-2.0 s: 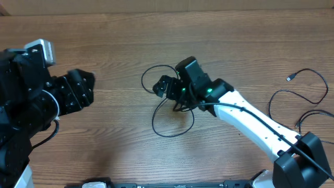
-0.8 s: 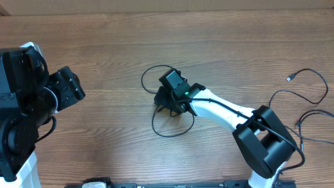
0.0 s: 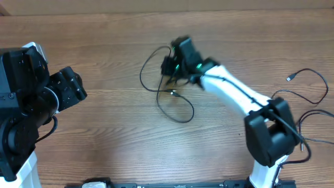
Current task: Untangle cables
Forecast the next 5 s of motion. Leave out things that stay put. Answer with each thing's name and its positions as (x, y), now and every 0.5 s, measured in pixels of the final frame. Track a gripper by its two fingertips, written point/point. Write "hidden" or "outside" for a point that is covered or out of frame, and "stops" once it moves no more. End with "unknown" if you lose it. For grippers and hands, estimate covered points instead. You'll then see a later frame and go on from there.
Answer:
thin black cable: (166, 85) (222, 50) (256, 29) hidden (323, 92) (321, 89) stops
black cable with small plugs: (317, 122) (317, 122) (317, 122) (317, 122) (317, 122) (317, 122) (317, 122) (317, 122) (317, 122) (318, 124) (320, 129)
robot's left gripper: (56, 90)/(81, 78) (64, 89)/(88, 78) (69, 89)/(92, 78) (71, 87)/(94, 76) (72, 87)/(96, 76) (81, 89)/(103, 79) (86, 88)/(108, 79) (87, 88)/(108, 79) (87, 89)/(109, 79) stops
robot's right gripper: (166, 63)/(166, 63) (224, 5)/(224, 5) outside outside outside outside (300, 88)/(310, 113) (292, 100)/(297, 113) (295, 102)/(295, 102) (311, 104)/(311, 104) outside

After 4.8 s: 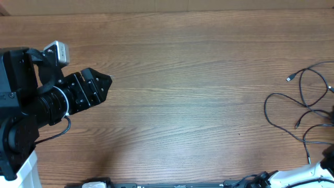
thin black cable: (321, 89) (321, 89) (321, 89) (321, 89) (321, 89) (321, 89) (321, 88) (325, 78) (326, 74) (324, 81) (321, 88)
long black USB cable: (299, 107) (299, 107) (299, 107) (299, 107) (299, 107) (299, 109) (301, 100) (318, 84) (318, 79) (316, 85) (309, 104)
black cable with small plugs: (320, 129) (320, 129) (320, 129) (320, 129) (320, 129) (320, 129) (321, 117) (324, 108) stops
robot's left gripper: (89, 89)/(111, 79) (90, 89)/(111, 79) (92, 88)/(115, 80) (96, 88)/(119, 82) (96, 87)/(120, 82) (96, 87)/(120, 82) (100, 88)/(123, 83) (106, 88)/(127, 84) (115, 91)/(137, 90) (119, 93)/(140, 92) (118, 93)/(141, 92)
robot's right gripper: outside (329, 62)/(332, 82) (318, 88)/(324, 116) (317, 109)/(325, 136) (308, 120)/(314, 145) (312, 126)/(318, 147) (321, 118)/(321, 118) outside outside outside outside

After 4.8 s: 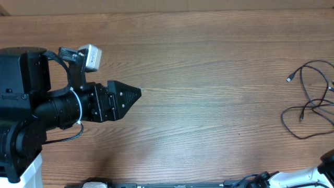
robot's left gripper: (119, 93)/(141, 92) (118, 84)/(140, 86) (111, 77)/(134, 79) (56, 88)/(88, 88) (22, 131)/(49, 124) outside/(46, 119) (18, 134)/(62, 121) (34, 130)/(76, 123) outside/(33, 81) (11, 105)/(56, 99) (39, 107)/(79, 108)
robot's right gripper: outside outside (294, 26)/(306, 25) (236, 56)/(260, 45) (241, 97)/(276, 88) (252, 88)/(291, 83) stops

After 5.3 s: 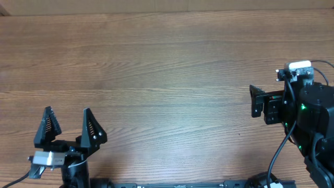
robot's left gripper: (49, 106)/(86, 107) (62, 103)/(95, 102) (73, 103)/(103, 101) (79, 107)/(109, 104) (82, 110)/(112, 108) stops
robot's right gripper: (253, 88)/(292, 83) (253, 88)/(292, 83) (253, 88)/(292, 83) (253, 88)/(292, 83) (253, 88)/(291, 83) (253, 88)/(292, 83) (253, 88)/(292, 83) (255, 66)/(294, 63) (245, 91)/(277, 87) (248, 99)/(278, 97) (249, 100)/(276, 101)

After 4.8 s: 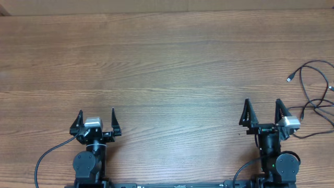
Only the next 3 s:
robot's right gripper: (249, 100)/(276, 100) (245, 103)/(273, 104) (242, 105)/(269, 105) stops

